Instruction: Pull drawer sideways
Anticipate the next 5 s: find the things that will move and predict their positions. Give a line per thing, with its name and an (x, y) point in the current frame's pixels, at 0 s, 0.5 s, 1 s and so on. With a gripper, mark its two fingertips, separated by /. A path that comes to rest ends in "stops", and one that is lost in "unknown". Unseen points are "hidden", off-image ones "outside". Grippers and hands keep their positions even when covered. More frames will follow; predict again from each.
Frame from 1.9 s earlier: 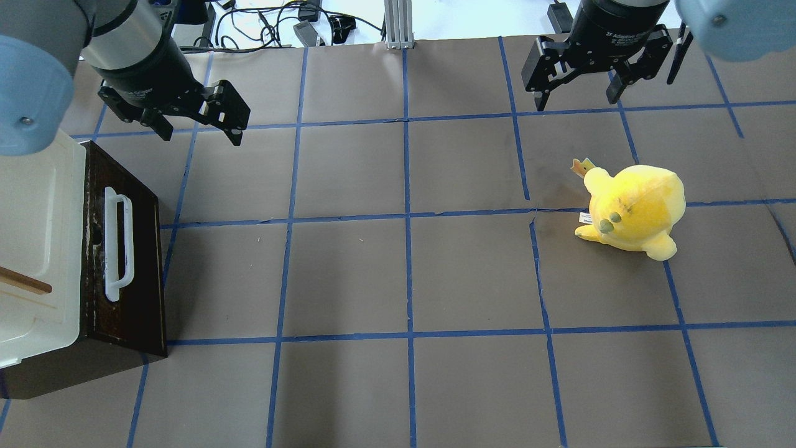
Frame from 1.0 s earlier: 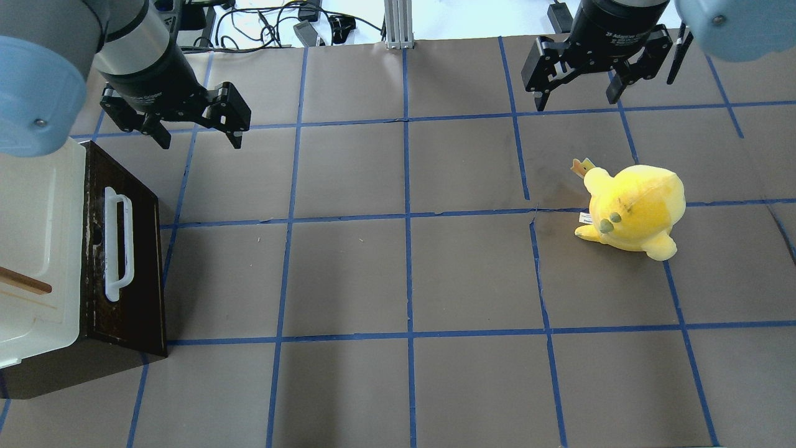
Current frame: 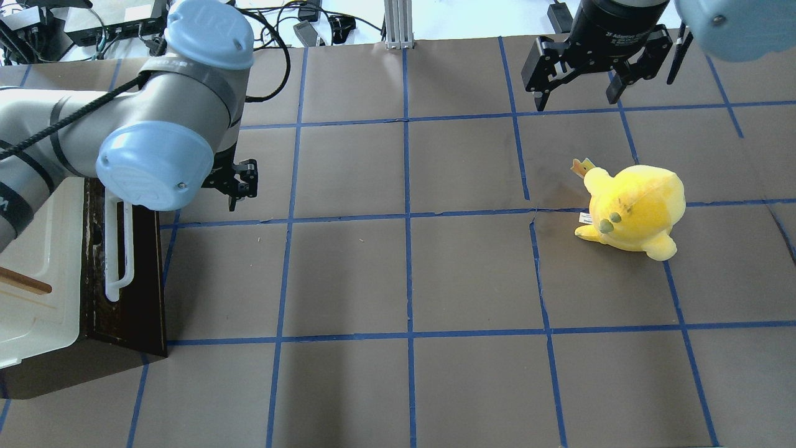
robot's left gripper: (167, 206)/(229, 206) (147, 237)/(205, 238) (134, 234)/(189, 242) (132, 245)/(185, 255) (111, 231)/(162, 246) (106, 213)/(154, 231) (107, 217)/(151, 234) (106, 221)/(147, 236) (106, 226)/(144, 240) (107, 228)/(140, 240) (108, 229)/(137, 239)

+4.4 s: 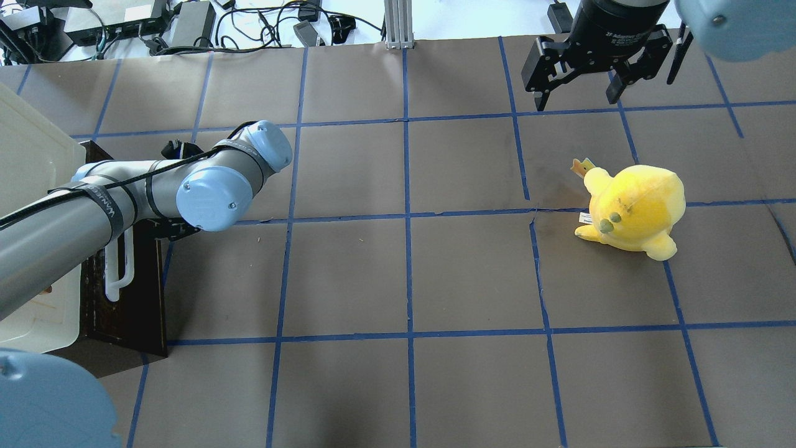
robot's left gripper: (107, 228)/(140, 240) (108, 229)/(137, 239) (110, 229)/(137, 239) (113, 230)/(134, 238) (115, 231)/(132, 237) (116, 232)/(131, 237) (118, 230)/(130, 235) (119, 229)/(129, 233) (119, 228)/(129, 232) (121, 226)/(131, 230) (129, 220)/(139, 224)

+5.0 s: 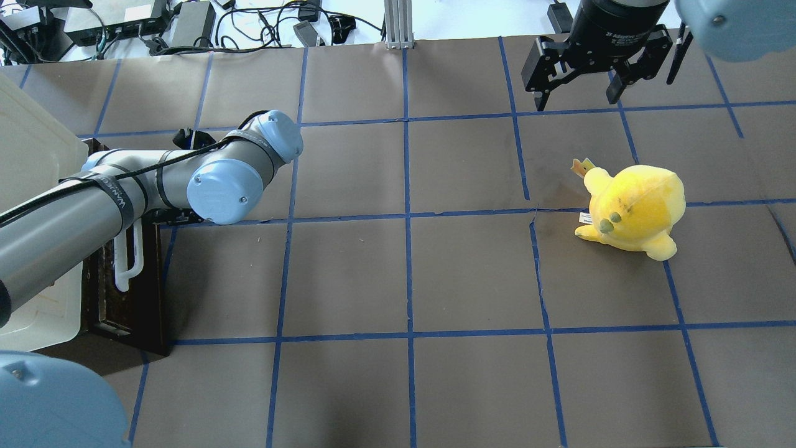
dark wooden drawer with white handle: (78, 251) (84, 250) (86, 250) (90, 250) (96, 249) (104, 247) (111, 245) (121, 243) (131, 240) (137, 238) (139, 238)
robot's left gripper: (129, 220)/(139, 224) (135, 219)/(145, 223) (137, 220)/(147, 224) (141, 219)/(150, 222) (148, 215)/(157, 219) (156, 218)/(165, 221) (165, 213)/(175, 216) (177, 211)/(186, 215) (186, 210)/(195, 213) (192, 208)/(201, 211) (194, 208)/(204, 212)

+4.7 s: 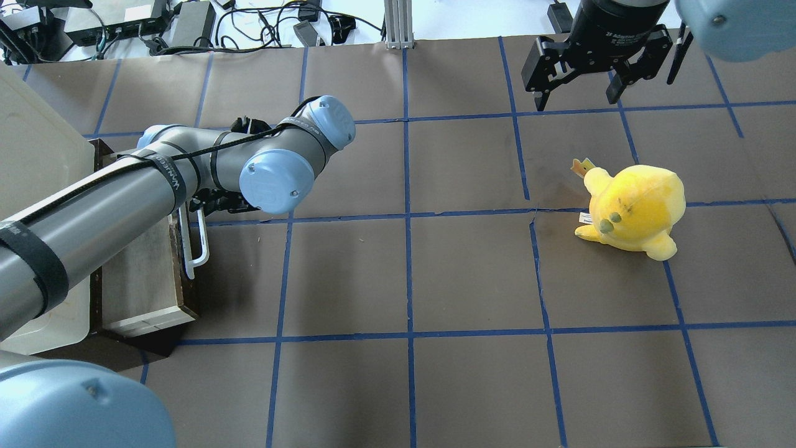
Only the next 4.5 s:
robot's left gripper: (194, 208)/(203, 212) (195, 205)/(206, 209) (189, 194)/(218, 205) (215, 171)/(253, 181) (216, 145)/(265, 150) (188, 138)/(244, 136) (166, 134)/(228, 132) (156, 134)/(220, 134) stops

